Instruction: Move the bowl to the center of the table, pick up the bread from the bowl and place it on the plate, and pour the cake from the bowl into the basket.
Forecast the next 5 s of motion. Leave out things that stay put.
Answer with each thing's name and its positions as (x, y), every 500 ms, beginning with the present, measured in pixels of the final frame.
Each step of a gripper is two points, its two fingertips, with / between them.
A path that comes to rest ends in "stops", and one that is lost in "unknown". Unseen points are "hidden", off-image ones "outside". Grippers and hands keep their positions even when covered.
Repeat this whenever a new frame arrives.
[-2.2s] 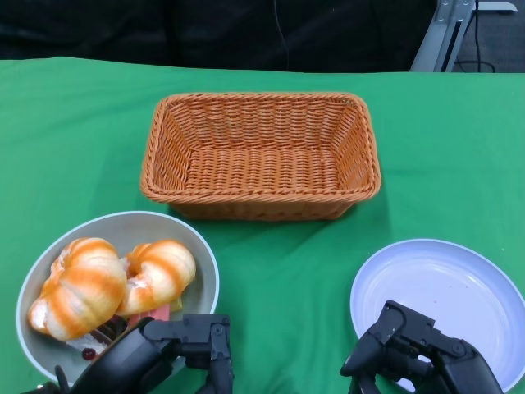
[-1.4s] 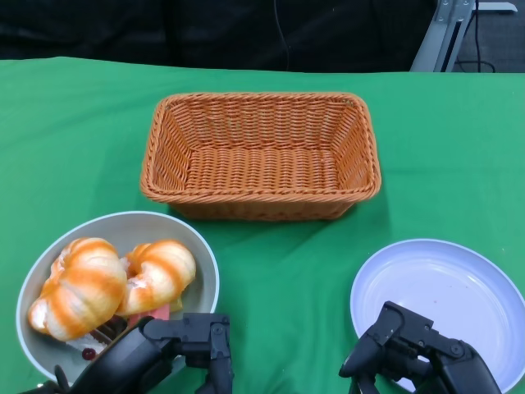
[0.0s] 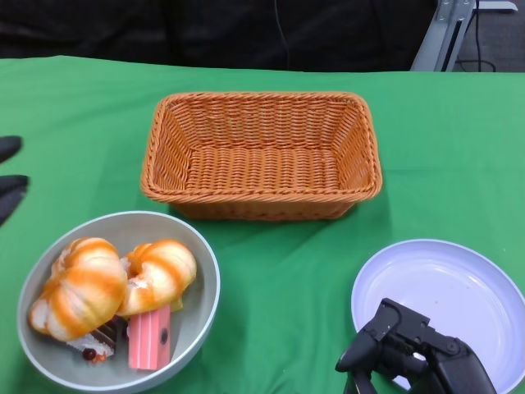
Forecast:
grey bowl: (117, 303) (117, 303) (117, 303) (127, 304) (155, 306) (193, 307) (234, 309) (270, 311) (288, 309) stops
large ring-shaped bread: (79, 289) (79, 289) (79, 289) (88, 293) (115, 300) (152, 305) (194, 311) (231, 314) (248, 308) (245, 303) (245, 303)
small striped croissant bread: (151, 277) (151, 277) (151, 277) (158, 278) (181, 279) (212, 280) (244, 279) (278, 282) (297, 281) stops
salmon-pink striped cake: (148, 337) (148, 337) (148, 337) (158, 337) (186, 338) (221, 339) (262, 337) (297, 342) (311, 342) stops
chocolate cake with cherry: (96, 336) (96, 336) (96, 336) (104, 339) (129, 345) (164, 348) (208, 351) (243, 355) (257, 351) (253, 347) (253, 347)
yellow cake with green topping: (156, 299) (156, 299) (156, 299) (163, 299) (174, 299) hidden hidden hidden hidden hidden hidden
left gripper: (25, 182)/(21, 143) (0, 267)/(18, 223) (3, 282)/(23, 239) (29, 298)/(52, 241) (68, 334)/(85, 255) (107, 339)/(105, 256) (154, 350)/(134, 261) (189, 350)/(174, 264) (188, 309)/(177, 253) (156, 254)/(149, 241) (144, 257)/(147, 247)
right gripper: (349, 392)/(337, 369) (345, 392)/(331, 368) (338, 387)/(325, 359) (336, 386)/(323, 358) (335, 385)/(323, 358) (332, 385)/(320, 357) (329, 385)/(317, 357) (326, 383)/(315, 355) (329, 383)/(318, 355) (332, 379)/(318, 340) (325, 367)/(302, 303)

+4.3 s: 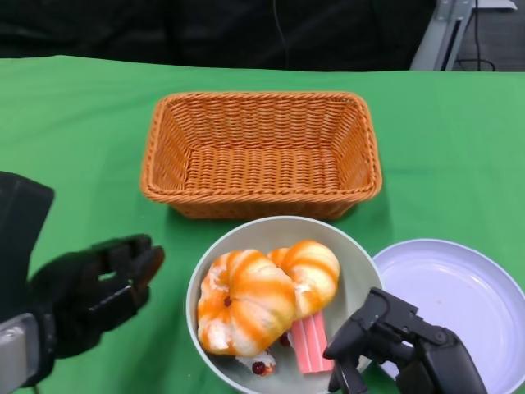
large ring-shaped bread: (245, 303) (245, 303) (245, 303) (245, 303) (245, 303) (245, 304) (244, 308) (240, 306) (239, 303) (248, 286) (248, 282)
chocolate cake with cherry: (253, 347) (253, 347) (253, 347) (253, 347) (253, 347) (253, 347) (251, 348) (246, 346) (243, 344) (247, 339) (243, 341)
left gripper: (161, 253)/(149, 238) (149, 256)/(148, 245) (137, 259)/(146, 251) (129, 261)/(146, 255) (134, 259)/(151, 253) (138, 256)/(155, 250) (139, 250)/(155, 244) (138, 248)/(154, 242) (138, 250)/(154, 244) stops
right gripper: (335, 383)/(324, 355) (328, 372)/(309, 318) (321, 360)/(293, 280) (308, 354)/(269, 253) (280, 363)/(232, 263) (270, 360)/(222, 273) (264, 358)/(217, 275) (254, 347)/(211, 272) (251, 339)/(213, 277) (262, 320)/(227, 255) (252, 311)/(234, 247)

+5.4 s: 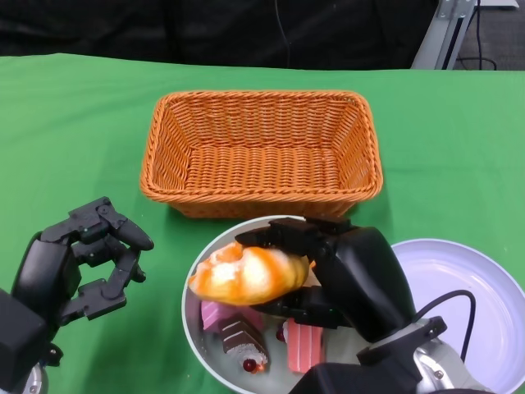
large ring-shaped bread: (249, 275) (260, 254) (298, 237) (398, 240) (459, 260) (457, 273) (441, 278) (426, 308) (418, 322) (422, 327) (423, 327)
left gripper: (136, 252)/(153, 246) (136, 251)/(152, 245) (134, 249)/(151, 243) (132, 247)/(147, 241) (121, 246)/(137, 240) stops
right gripper: (250, 305)/(235, 238) (259, 285)/(248, 218) (295, 269)/(289, 202) (394, 273)/(391, 205) (466, 302)/(457, 230) (462, 313)/(455, 244) (442, 314)/(436, 250) (431, 353)/(419, 284) (435, 387)/(408, 303) (438, 391)/(416, 307) (431, 382)/(423, 293)

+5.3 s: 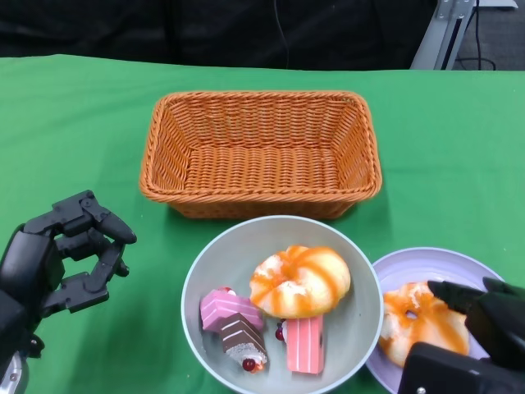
small striped croissant bread: (299, 282) (299, 282) (299, 282) (299, 278) (297, 271) (293, 274) (288, 255) (297, 224) (354, 245) (421, 272) (479, 285)
salmon-pink striped cake: (303, 341) (303, 341) (303, 341) (304, 337) (309, 328) (297, 329) (288, 333) stops
left gripper: (120, 245)/(136, 240) (120, 247)/(135, 242) (126, 246)/(142, 241) (133, 247)/(149, 242) (133, 248)/(149, 243) (133, 248)/(149, 243) (133, 248)/(149, 243) (133, 248)/(149, 243) (128, 247)/(143, 242) (121, 246)/(136, 240) (116, 245)/(131, 239)
right gripper: (427, 376)/(427, 284) (372, 346)/(374, 227) (314, 340)/(300, 233) (304, 339)/(284, 248) (296, 332)/(275, 252) (287, 317)/(271, 262) (278, 287)/(268, 247) (290, 259)/(282, 216) (352, 284)/(339, 238) (416, 306)/(405, 263) (464, 311)/(461, 273)

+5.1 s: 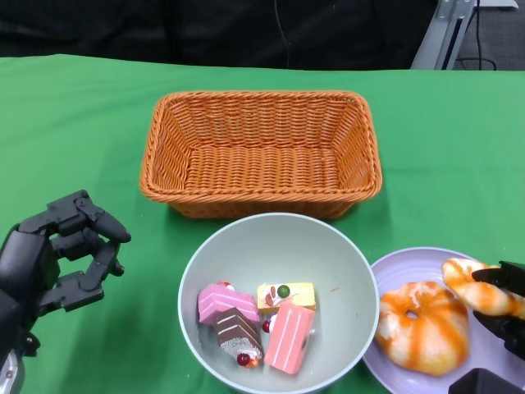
large ring-shaped bread: (423, 328) (423, 328) (421, 331) (416, 352) stops
small striped croissant bread: (491, 288) (489, 288) (480, 293) (461, 303) (456, 304) stops
lavender plate: (444, 328) (444, 328) (444, 330) (441, 340) stops
right gripper: (473, 312)/(472, 275) (473, 310)/(473, 273) (467, 319)/(465, 280) (457, 337)/(451, 285) (454, 343)/(449, 284) (453, 346)/(451, 282) (453, 349)/(452, 279) (458, 349)/(455, 281) (456, 322)/(446, 256) (447, 272)/(438, 215) (431, 238)/(432, 183)

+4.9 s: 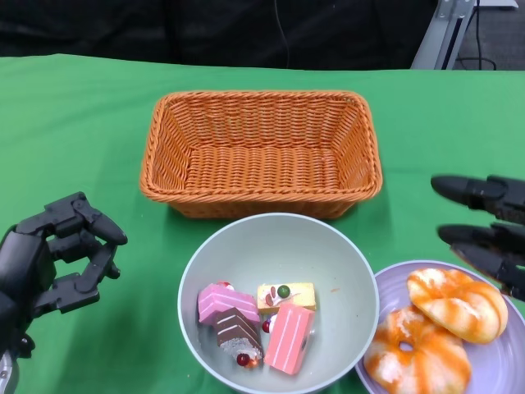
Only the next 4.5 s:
grey bowl: (278, 304) (278, 304) (278, 304) (278, 304) (278, 304) (278, 304) (278, 304) (279, 302) (283, 294) (286, 286)
salmon-pink striped cake: (289, 337) (289, 337) (289, 337) (289, 337) (289, 337) (289, 337) (289, 337) (290, 334) (297, 325) (304, 317)
chocolate cake with cherry: (239, 337) (239, 337) (239, 337) (239, 337) (239, 337) (239, 337) (239, 337) (243, 338) (251, 331) (257, 318)
magenta striped cake: (227, 305) (227, 305) (227, 305) (227, 305) (227, 305) (227, 305) (229, 304) (232, 304) (241, 296) (251, 284)
yellow cake with green topping: (285, 298) (285, 298) (285, 298) (285, 298) (285, 298) (285, 298) (285, 298) (286, 295) (294, 285) (306, 277)
left gripper: (112, 247)/(127, 241) (133, 260)/(145, 241) (157, 333)/(195, 270) (168, 388)/(224, 334) (176, 378)/(224, 344) (202, 384)/(245, 357) (208, 387)/(245, 363) (211, 390)/(248, 364) (212, 392)/(257, 355) (203, 392)/(253, 343)
right gripper: (439, 232)/(432, 182) (407, 261)/(432, 190) (421, 282)/(443, 206) (415, 282)/(439, 207) (398, 286)/(419, 213) (389, 286)/(411, 215) (388, 287)/(409, 217) (387, 289)/(408, 220) (385, 291)/(405, 223) (385, 292)/(404, 224)

